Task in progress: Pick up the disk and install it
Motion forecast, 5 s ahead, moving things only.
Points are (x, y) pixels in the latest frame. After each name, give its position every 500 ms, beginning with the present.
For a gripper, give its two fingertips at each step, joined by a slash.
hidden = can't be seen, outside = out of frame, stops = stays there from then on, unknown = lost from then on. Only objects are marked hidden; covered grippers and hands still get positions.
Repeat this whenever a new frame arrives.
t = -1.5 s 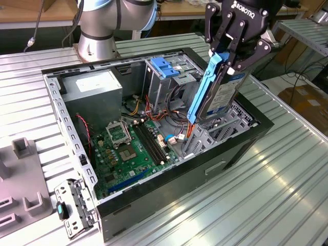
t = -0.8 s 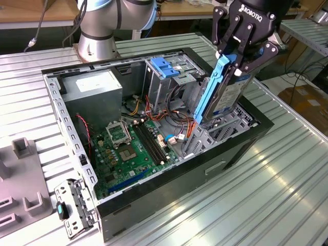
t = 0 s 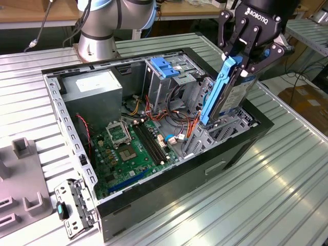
hard disk in blue caddy: (230, 91) (230, 92) (231, 93) (230, 94) (230, 96) (230, 97) (228, 96) (227, 95) (227, 95) (224, 100) (221, 108)
gripper: (227, 74)/(237, 83) (227, 75)/(237, 84) (227, 76)/(237, 85) (226, 79)/(236, 87) (226, 81)/(235, 89) (226, 81)/(235, 89) (225, 79)/(234, 88) (224, 79)/(233, 87) (223, 80)/(233, 88) stops

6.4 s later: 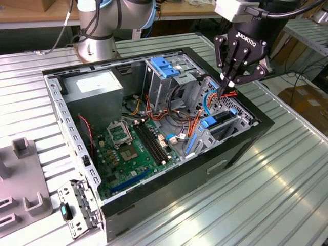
gripper: (226, 91)/(226, 91) (225, 92)/(226, 92) (225, 97)/(225, 97) (225, 103)/(225, 103) (226, 105)/(227, 105) (230, 106)/(230, 106) (229, 108)/(230, 108) (229, 112)/(229, 112) (228, 114)/(228, 114) stops

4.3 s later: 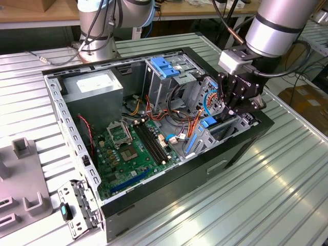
gripper: (226, 116)/(227, 116) (225, 117)/(226, 117) (229, 112)/(229, 112) (233, 106)/(233, 106) (233, 106)/(234, 106) (236, 104)/(236, 104) (237, 102)/(237, 102) (236, 99)/(237, 99) (238, 97)/(238, 97) (239, 96)/(239, 96) (241, 94)/(241, 94)

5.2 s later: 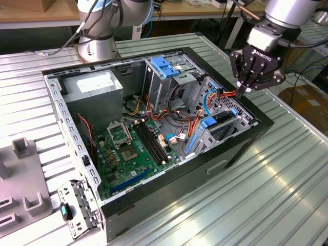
gripper: (241, 94)/(241, 94) (242, 94)/(242, 94) (245, 92)/(246, 92) (245, 91)/(248, 92) (243, 90)/(249, 92) (243, 90)/(249, 92) (240, 91)/(246, 93) (240, 91)/(246, 92) (239, 91)/(245, 92) (236, 90)/(245, 91) (235, 90)/(243, 91)

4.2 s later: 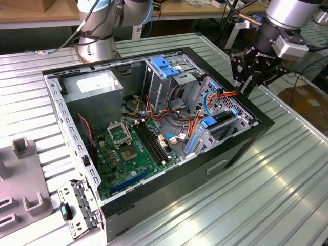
gripper: (238, 91)/(246, 92) (236, 90)/(244, 91) (234, 90)/(242, 91) (235, 89)/(240, 90) (237, 89)/(240, 89) (238, 88)/(240, 88) (238, 88)/(240, 88) (234, 89)/(236, 90) stops

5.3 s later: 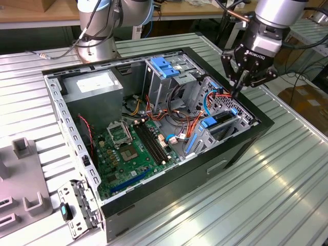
black power plug with red and orange wires: (227, 96) (226, 96) (225, 96) (224, 96) (223, 97) (222, 97) (221, 98) (221, 99) (221, 100) (220, 102) (219, 103)
gripper: (233, 92)/(236, 93) (233, 92)/(236, 93) (233, 93)/(236, 94) (231, 94)/(233, 95) (231, 94)/(233, 95) (230, 95)/(233, 96) (229, 96)/(231, 97) (228, 96)/(230, 98) (230, 99)/(232, 100) (228, 100)/(230, 102) (228, 102)/(230, 103)

